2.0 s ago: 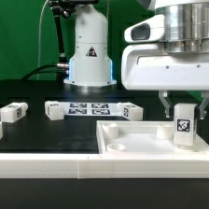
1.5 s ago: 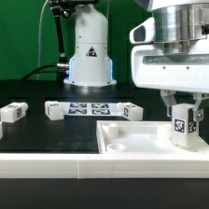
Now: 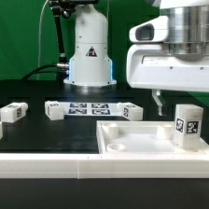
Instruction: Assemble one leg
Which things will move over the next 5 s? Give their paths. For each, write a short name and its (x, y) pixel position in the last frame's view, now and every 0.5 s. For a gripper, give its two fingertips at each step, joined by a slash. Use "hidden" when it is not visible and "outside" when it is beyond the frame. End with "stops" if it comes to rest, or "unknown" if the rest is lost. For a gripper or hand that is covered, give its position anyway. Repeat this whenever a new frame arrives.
gripper: (169, 116)/outside (169, 116)/outside (177, 117)/(207, 115) (181, 117)/(199, 116) (179, 116)/(199, 117) (182, 116)/(199, 119) (186, 115)/(197, 120) (181, 113)/(206, 122) (174, 114)/outside (171, 118)/outside (170, 120)/(203, 122)

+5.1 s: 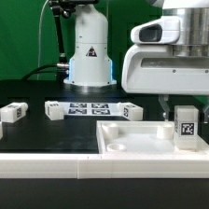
gripper: (174, 121)/(199, 122) (177, 121)/(196, 122) (180, 119)/(196, 123) (186, 119)/(193, 125) (187, 120)/(190, 125) (177, 117)/(201, 128) (171, 119)/(207, 127) (169, 120)/outside (179, 122)/(199, 124) (178, 122)/(196, 124) (178, 122)/(193, 126)

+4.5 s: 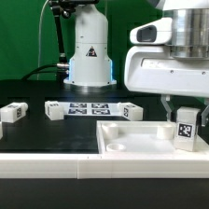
gripper: (178, 122)/(196, 124) (178, 122)/(193, 126) (180, 121)/(189, 126) (185, 120)/(186, 125) (185, 119)/(186, 125) (178, 117)/(191, 128) (171, 117)/(200, 127) (167, 119)/(206, 126) (167, 120)/outside (178, 122)/(196, 123) (177, 121)/(196, 123)

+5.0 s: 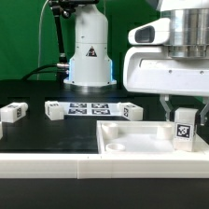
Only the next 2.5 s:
gripper: (177, 121)/(196, 123) (179, 121)/(194, 125) (183, 120)/(191, 125) (187, 120)/(188, 124) (186, 120)/(186, 124) (186, 117)/(187, 128)

